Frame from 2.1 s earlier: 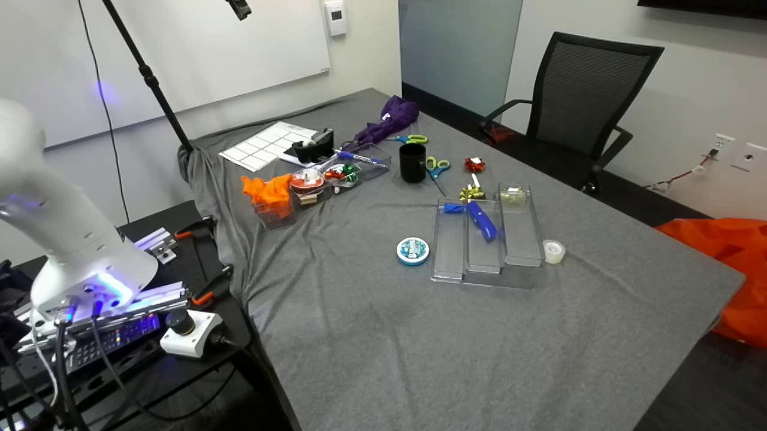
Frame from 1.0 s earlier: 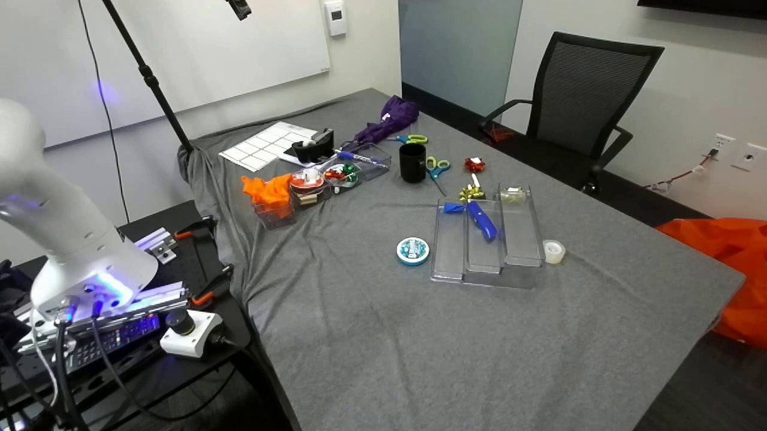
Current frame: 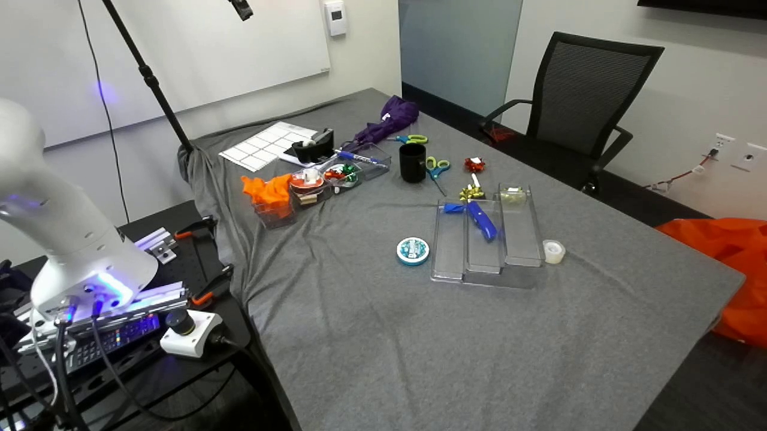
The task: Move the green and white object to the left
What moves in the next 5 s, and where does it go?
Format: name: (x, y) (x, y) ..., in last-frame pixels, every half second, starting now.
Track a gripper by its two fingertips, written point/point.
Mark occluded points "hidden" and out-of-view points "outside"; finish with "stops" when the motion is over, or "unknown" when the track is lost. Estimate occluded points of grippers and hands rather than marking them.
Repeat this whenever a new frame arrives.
gripper: (250, 12)/(247, 16) (289, 44)/(289, 38) (327, 86)/(330, 72) (333, 94)/(336, 79) (339, 118)/(342, 99) (356, 169)/(359, 143) (375, 208)/(380, 184) (393, 223)/(402, 200) (396, 226)/(403, 203) (396, 247)/(401, 223) (399, 255)/(404, 230)

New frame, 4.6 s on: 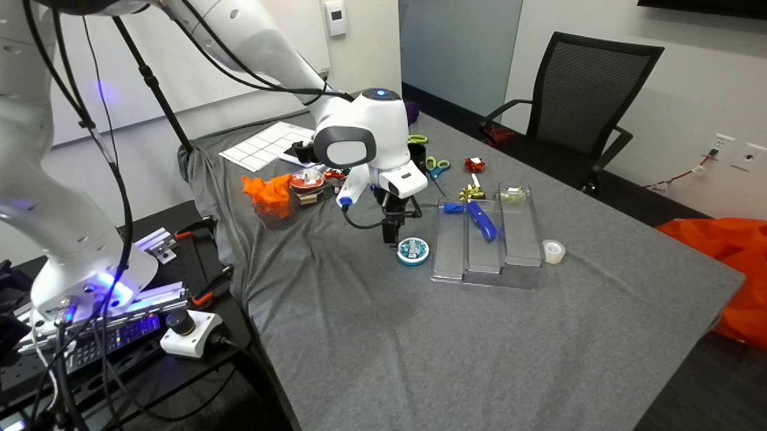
round green and white mint container: (412, 250) (412, 250) (412, 250) (412, 250) (412, 244) (411, 236) (410, 229) (387, 190) (365, 161) (352, 152) (345, 151)
gripper: (396, 249)/(401, 226) (400, 255)/(406, 231) (407, 258)/(413, 233) (409, 263)/(415, 238) (410, 266)/(415, 243) (412, 265)/(416, 243) (411, 247)/(414, 225) (389, 207)/(390, 186) (361, 167)/(360, 148) (358, 164)/(357, 146) (353, 161)/(349, 145)

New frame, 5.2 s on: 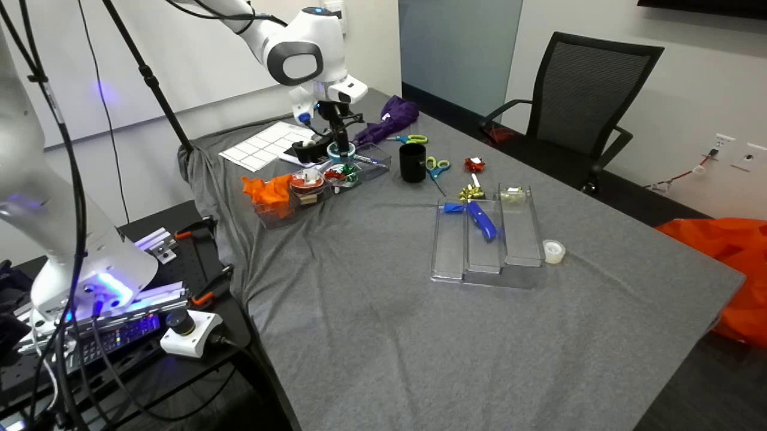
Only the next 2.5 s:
round green and white mint container: (342, 151) (327, 155) (329, 155) (331, 158) (331, 166) (331, 169)
gripper: (346, 160)/(340, 145) (331, 163)/(321, 151) (335, 163)/(326, 151) (338, 166)/(328, 155) (335, 167)/(323, 155) (333, 166)/(320, 154)

